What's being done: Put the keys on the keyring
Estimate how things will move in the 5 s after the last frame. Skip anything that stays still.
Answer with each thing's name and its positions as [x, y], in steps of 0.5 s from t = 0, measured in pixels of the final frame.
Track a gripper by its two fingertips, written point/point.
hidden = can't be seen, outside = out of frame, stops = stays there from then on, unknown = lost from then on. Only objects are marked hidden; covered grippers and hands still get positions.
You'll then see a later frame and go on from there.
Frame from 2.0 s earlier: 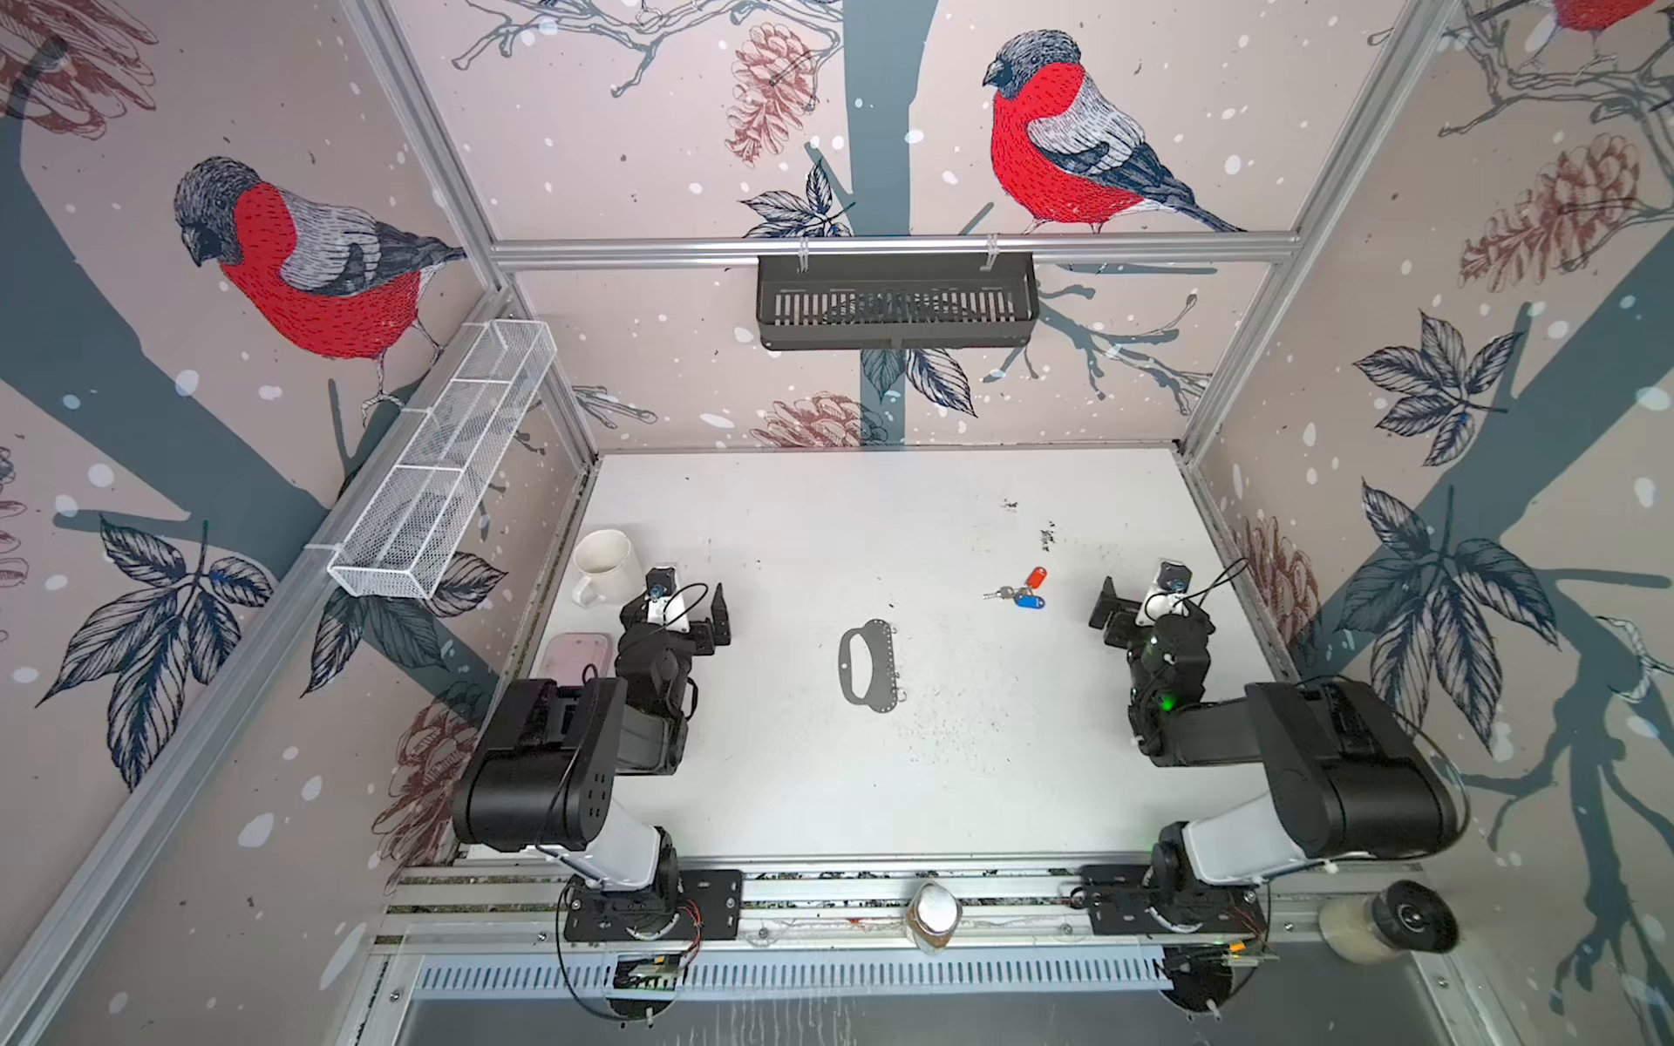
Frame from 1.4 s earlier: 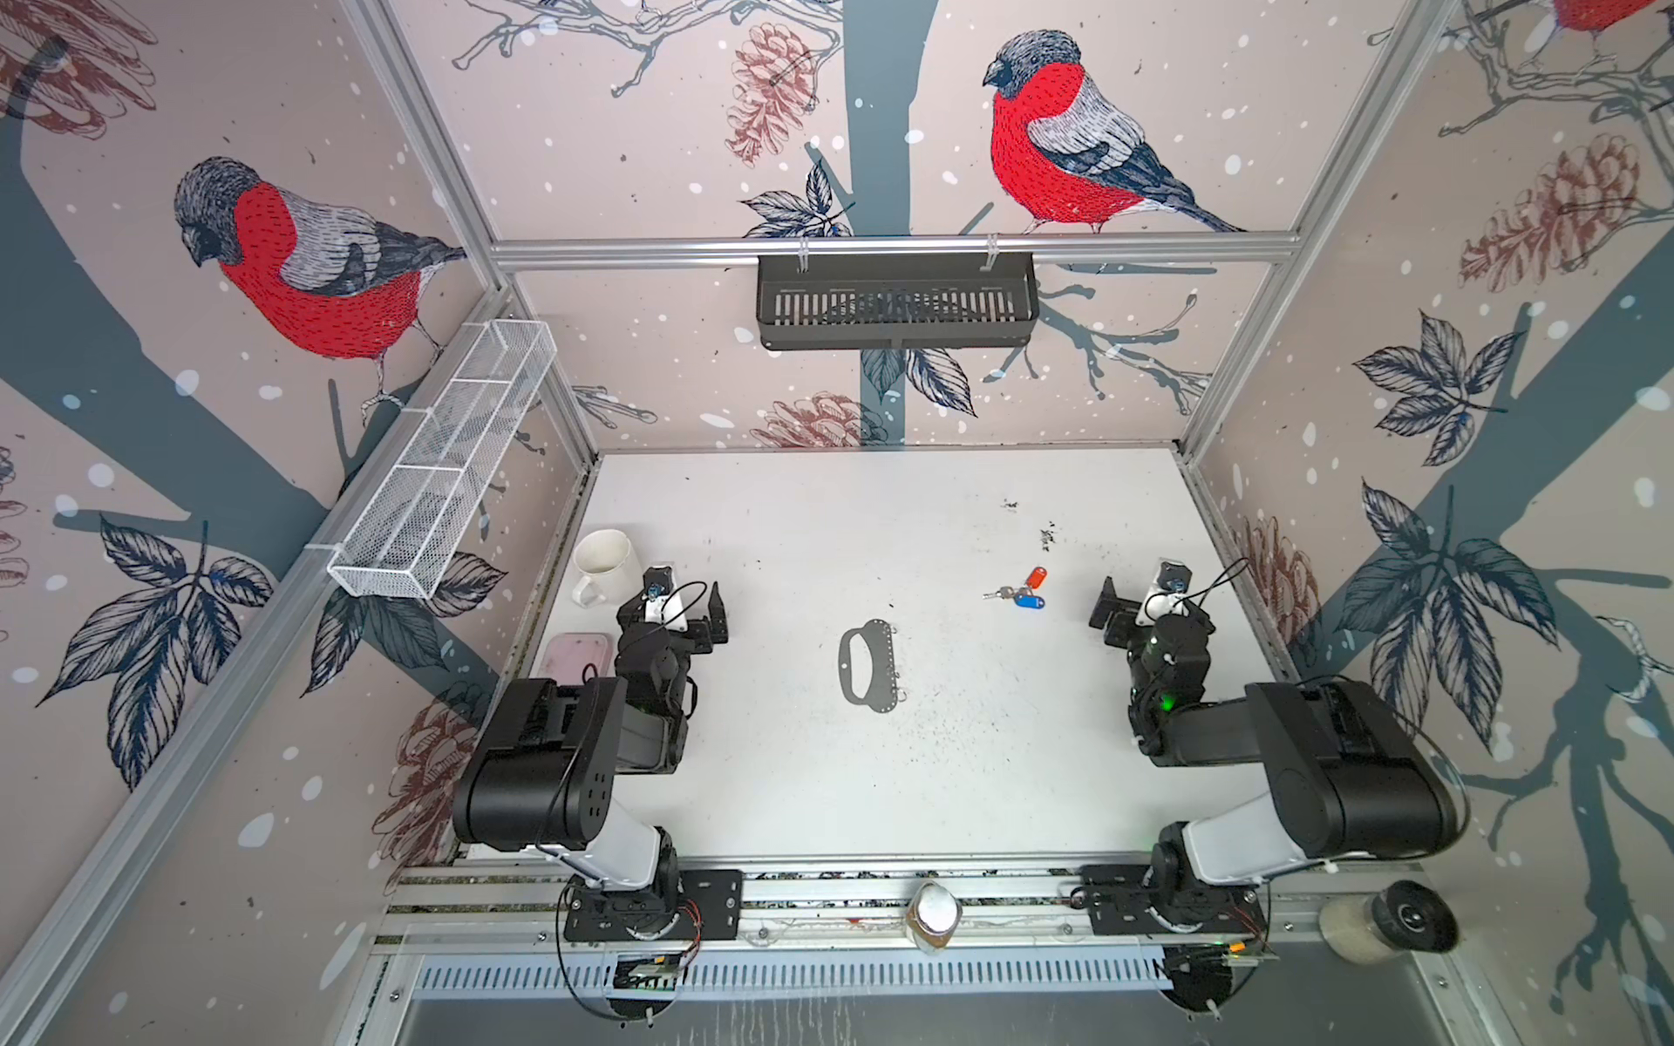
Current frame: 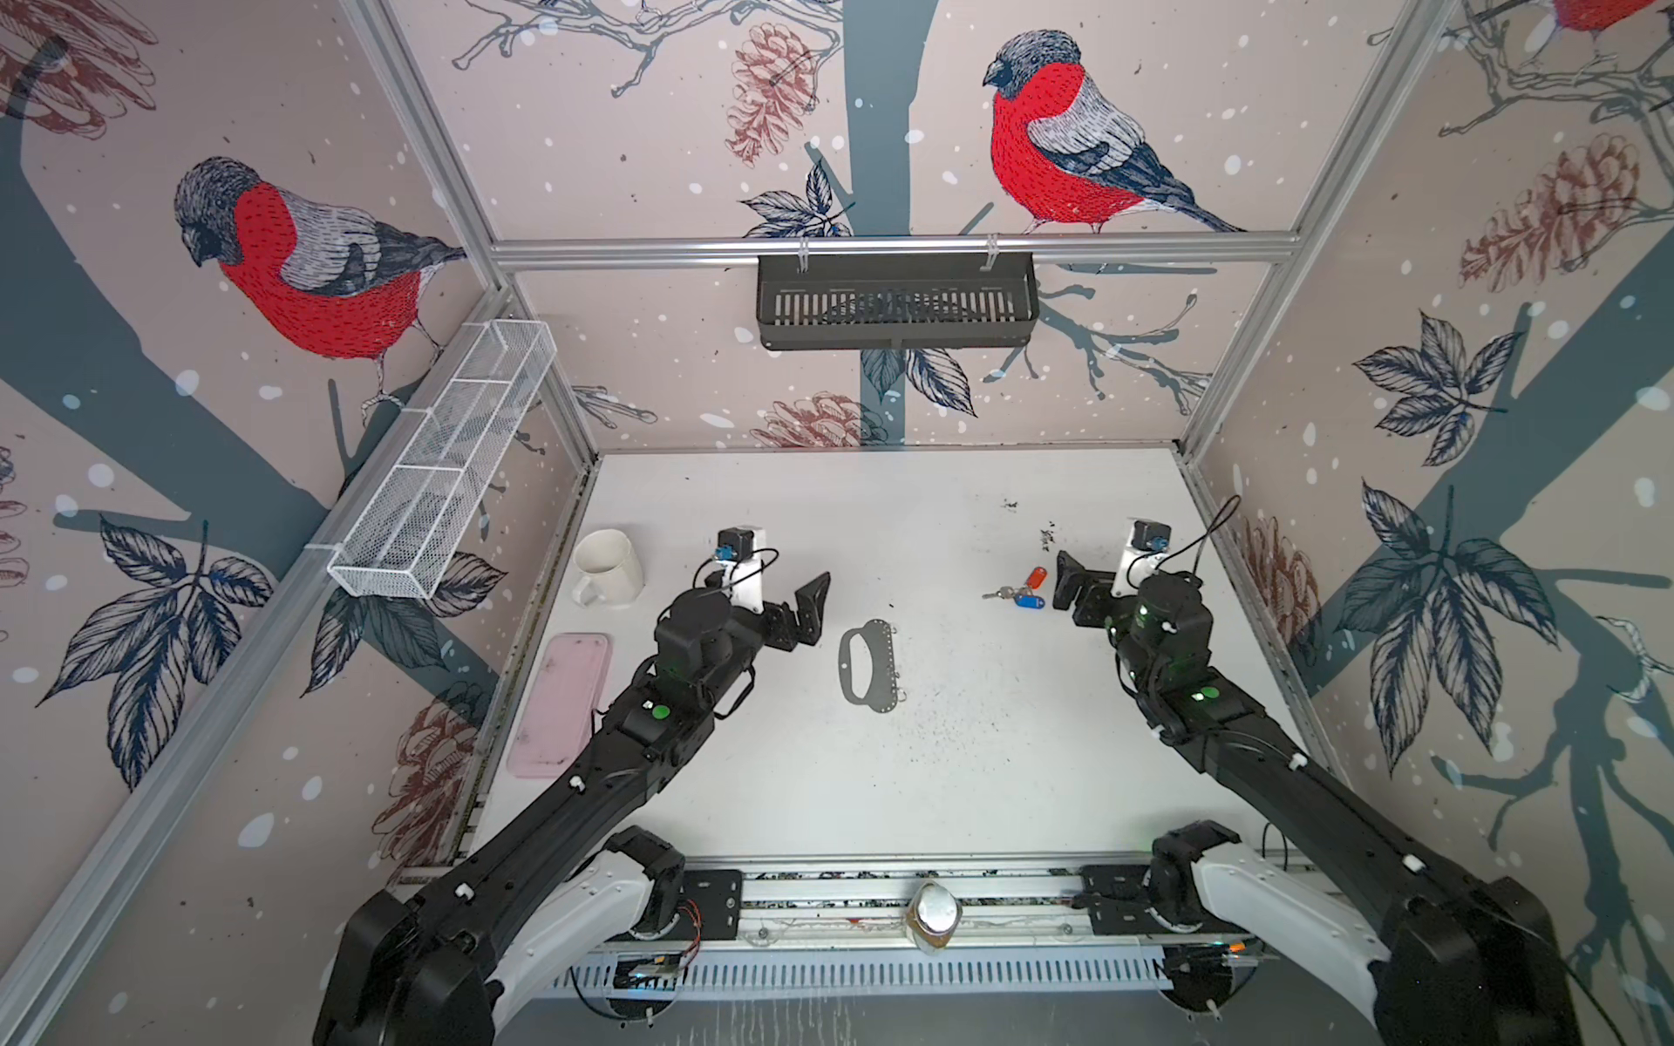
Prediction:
robot's left gripper: [765, 563]/[826, 575] [820, 643]/[870, 659] [839, 671]/[881, 687] [877, 682]/[910, 702] [901, 683]/[921, 697] [897, 688]/[912, 699] stops

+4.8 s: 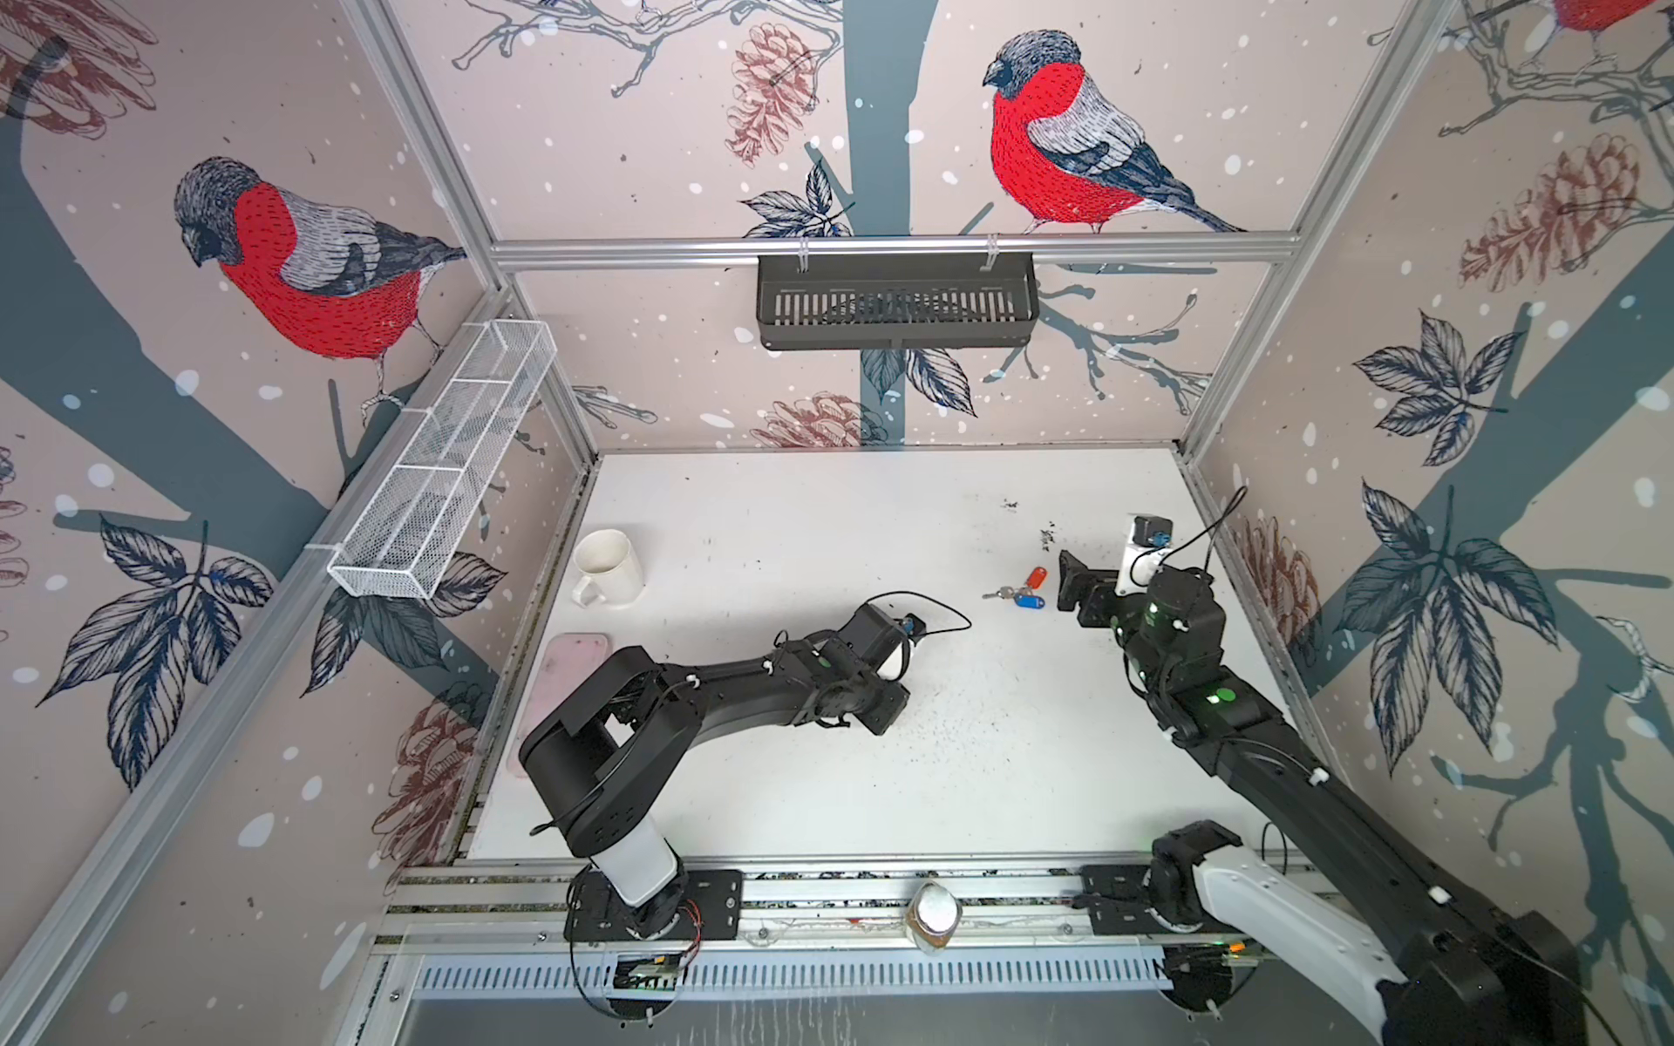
robot's left gripper: [885, 690]/[903, 707] [895, 688]/[913, 705] [893, 687]/[915, 710] [893, 693]/[911, 711] [894, 694]/[908, 707] [899, 688]/[911, 697] [905, 682]/[912, 687] [904, 688]/[906, 689] [909, 685]/[909, 686] [917, 660]/[917, 661] [904, 621]/[904, 622]
robot's right gripper: [1063, 551]/[1126, 553] [1063, 550]/[1125, 553] [1062, 548]/[1125, 550] [1060, 549]/[1123, 551] [1061, 549]/[1124, 551] [1062, 550]/[1125, 553] [1065, 550]/[1128, 553] [1064, 550]/[1128, 553] [1055, 554]/[1116, 554] [1014, 567]/[1062, 555] [967, 586]/[992, 568]

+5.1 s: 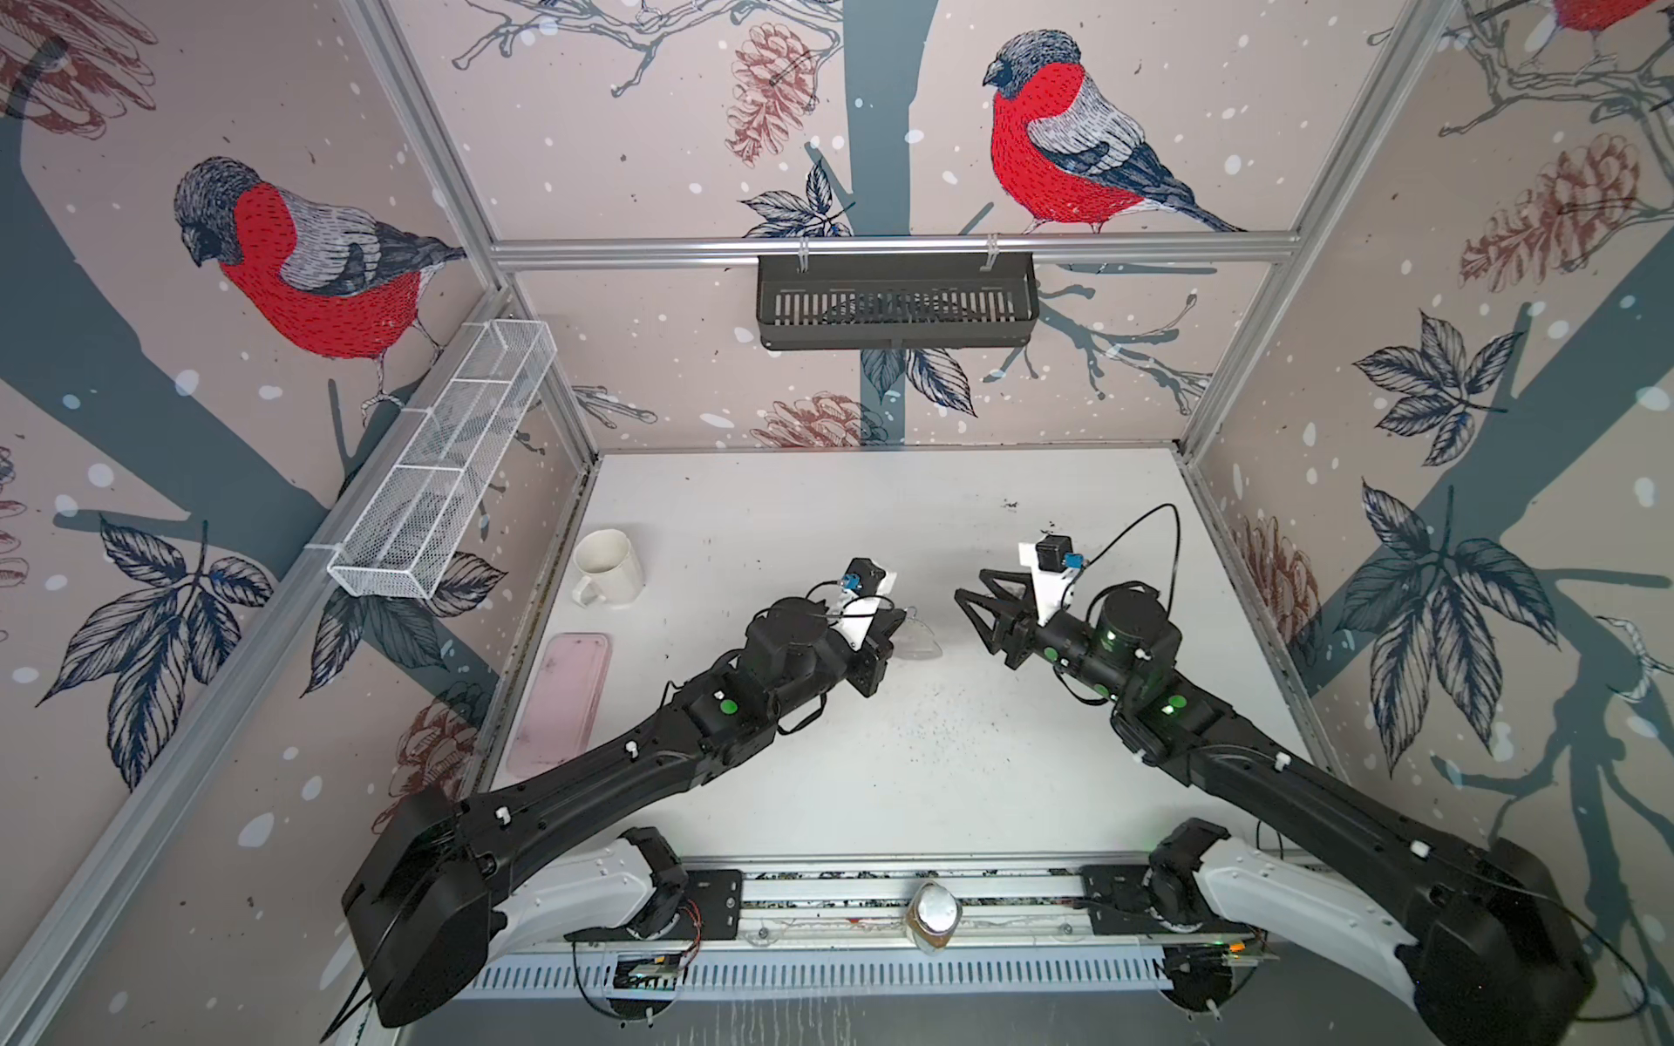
grey metal keyring plate: [905, 635] [913, 638] [882, 635] [847, 694] [836, 707] [834, 709] [834, 709] [834, 709] [834, 706] [841, 684] [859, 636]
robot's left gripper: [903, 614]/[903, 615] [903, 596]/[903, 596] [903, 589]/[903, 589] [901, 593]/[902, 593] [850, 603]/[855, 605] [764, 654]/[786, 650] [764, 680]/[782, 675] [774, 689]/[787, 686] [782, 690]/[784, 689] [794, 669]/[794, 669] [819, 621]/[820, 621]
robot's right gripper: [956, 592]/[978, 574] [924, 602]/[938, 586] [897, 627]/[898, 623] [895, 630]/[896, 629] [905, 634]/[911, 626] [883, 655]/[893, 647] [888, 643]/[906, 631] [891, 640]/[912, 628] [891, 640]/[912, 627] stops

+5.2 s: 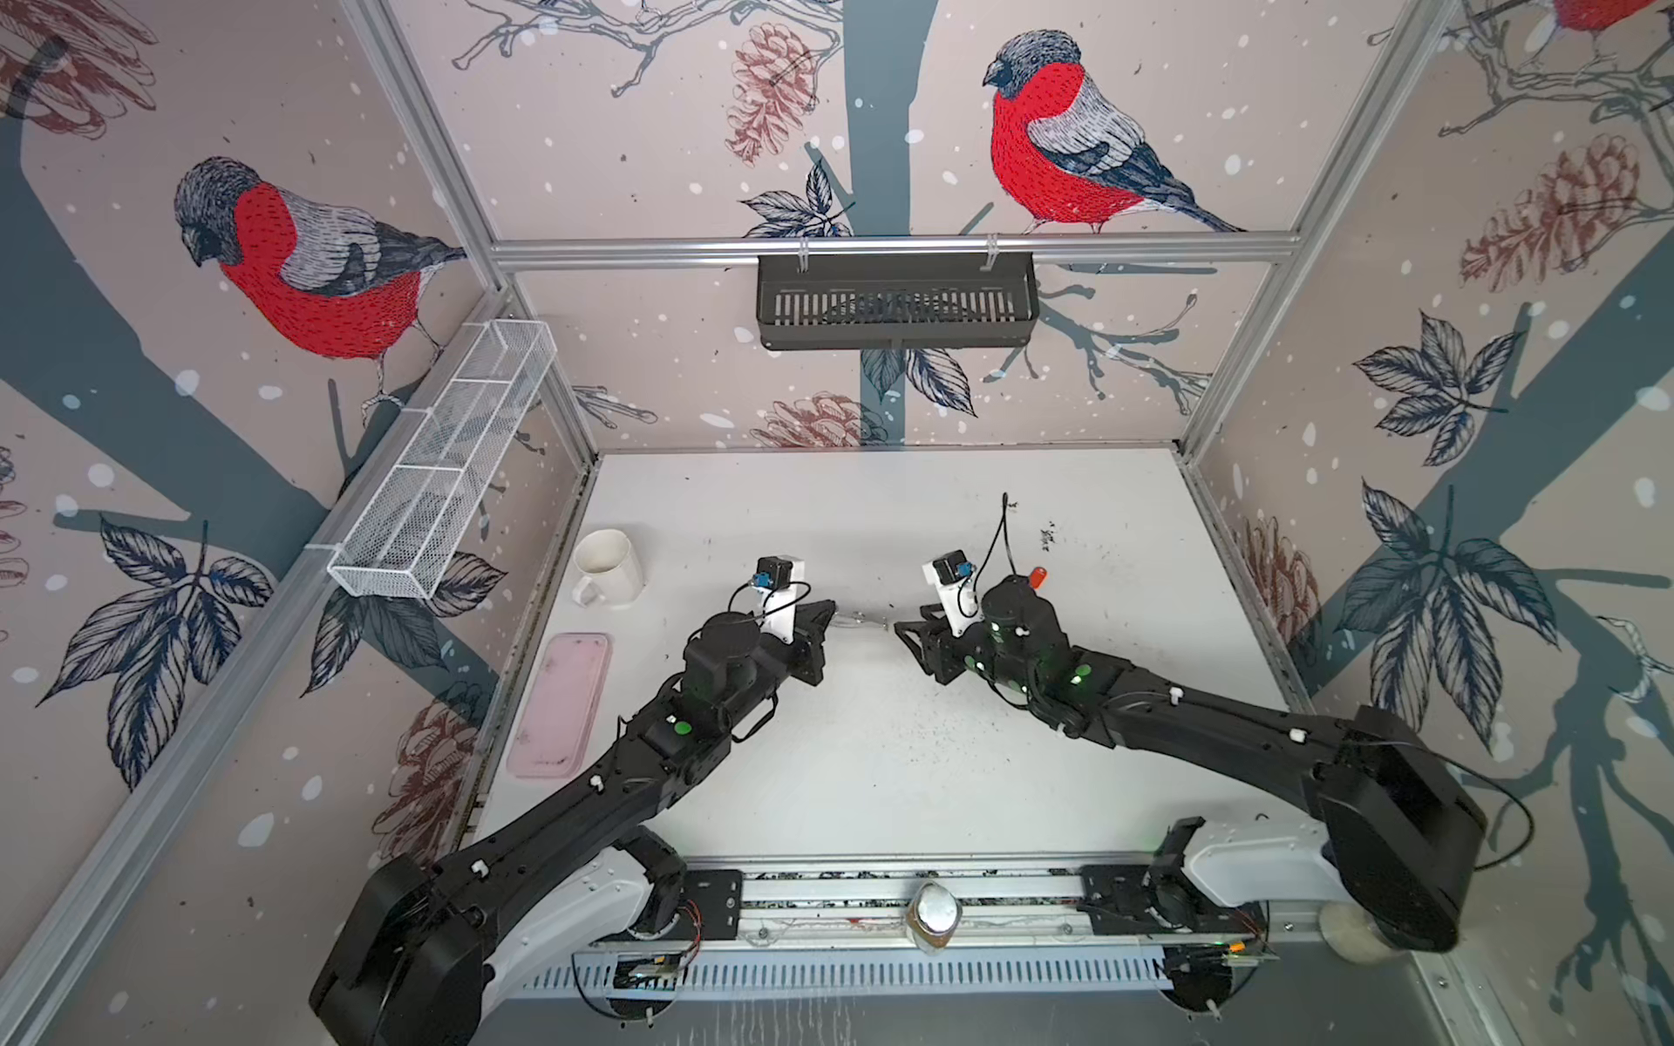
grey metal keyring plate: [866, 617] [868, 633] [882, 633] [889, 635] [889, 649] [879, 641] [902, 649] stops
robot's left gripper: [832, 604]/[833, 605] [865, 582]/[865, 583] [881, 579]/[881, 580] [889, 587]/[890, 588] [898, 594]/[899, 595] [905, 591]/[905, 592] [907, 595]/[907, 595] [907, 594]/[908, 595] [907, 603]/[908, 604] stops
robot's right gripper: [892, 621]/[914, 607] [884, 618]/[906, 598] [879, 610]/[892, 592] [906, 590]/[910, 584] [900, 609]/[902, 605] [896, 611]/[898, 606] [901, 607]/[901, 606] [900, 607]/[900, 607] [911, 627]/[917, 606] [936, 610]/[943, 594] [921, 625]/[924, 611]

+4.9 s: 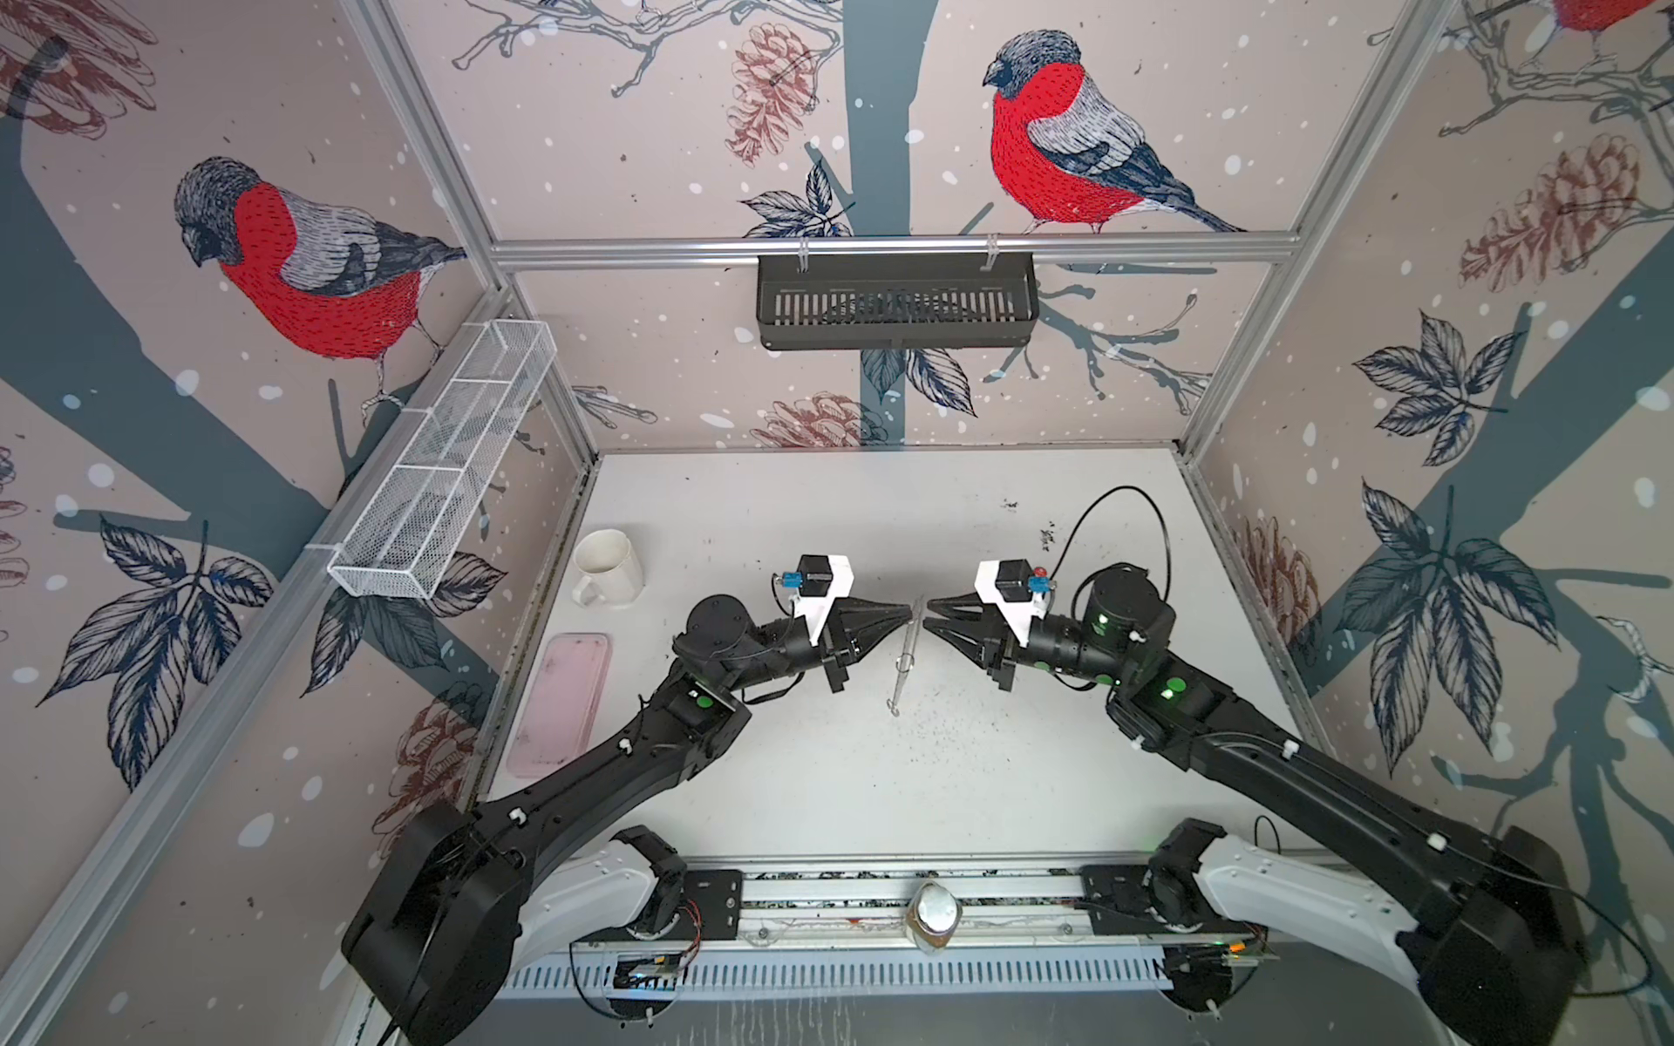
robot's left gripper: [909, 611]/[910, 612] [912, 614]/[913, 614] [914, 610]/[914, 611] [909, 601]/[914, 615] [883, 567]/[895, 583] [872, 588]/[884, 603] [888, 579]/[901, 601] [900, 592]/[907, 607] [906, 605]/[907, 609] [910, 611]/[910, 611] [901, 598]/[901, 598]
robot's right gripper: [924, 622]/[928, 607] [913, 624]/[915, 615] [910, 620]/[911, 618] [908, 617]/[908, 616] [899, 601]/[900, 600] [903, 583]/[903, 582] [903, 601]/[903, 600] [903, 606]/[903, 606] [905, 611]/[905, 610] [910, 614]/[910, 613] [914, 611]/[921, 590]

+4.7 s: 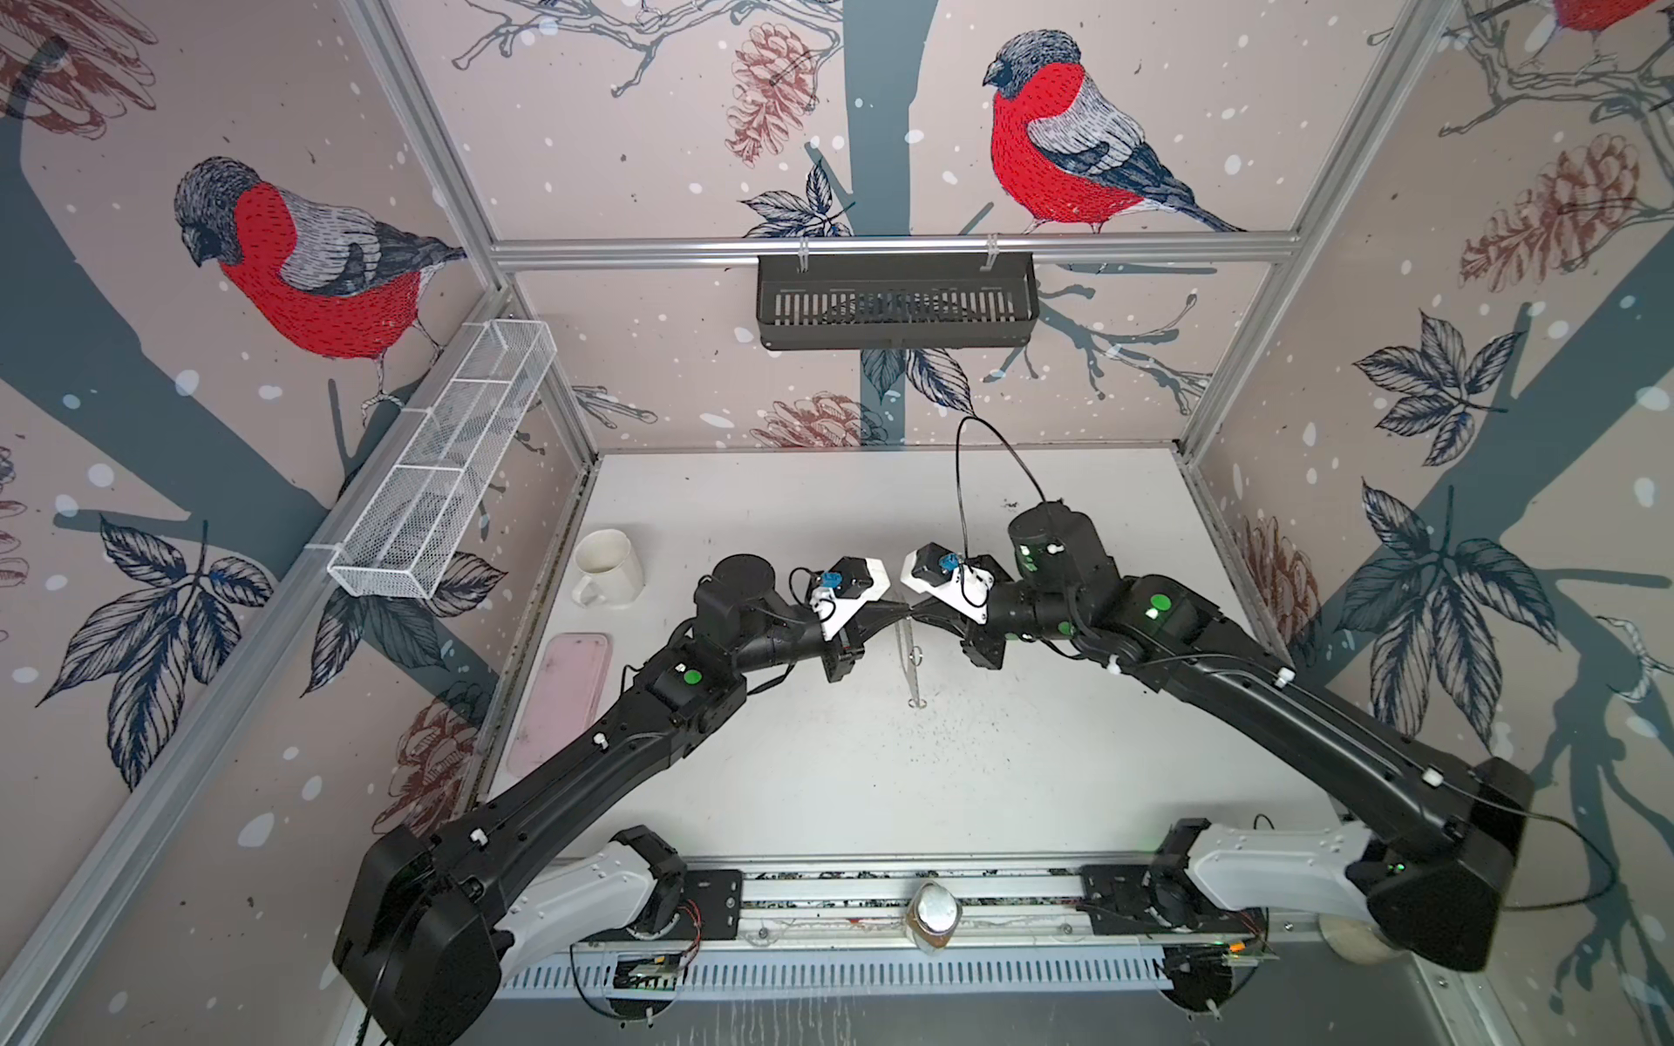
grey metal keyring plate: [908, 654] [899, 637] [890, 619] [885, 622] [899, 609] [914, 617] [904, 614] [888, 605] stops
robot's left gripper: [906, 608]/[907, 608] [899, 591]/[899, 592] [889, 586]/[889, 586] [890, 583]/[890, 584] [890, 585]/[890, 586] [896, 594]/[896, 594] [888, 572]/[888, 572] [867, 549]/[867, 550] [892, 569]/[892, 569] [889, 572]/[889, 572] [879, 576]/[879, 577]
robot's right gripper: [910, 611]/[910, 610] [923, 609]/[932, 588] [908, 601]/[918, 585] [885, 602]/[885, 602] [888, 626]/[895, 606] [916, 600]/[921, 590] [914, 587]/[916, 583] [922, 562]/[933, 551] [917, 566]/[929, 553] [976, 534]/[991, 529] [1018, 566]/[1032, 568]

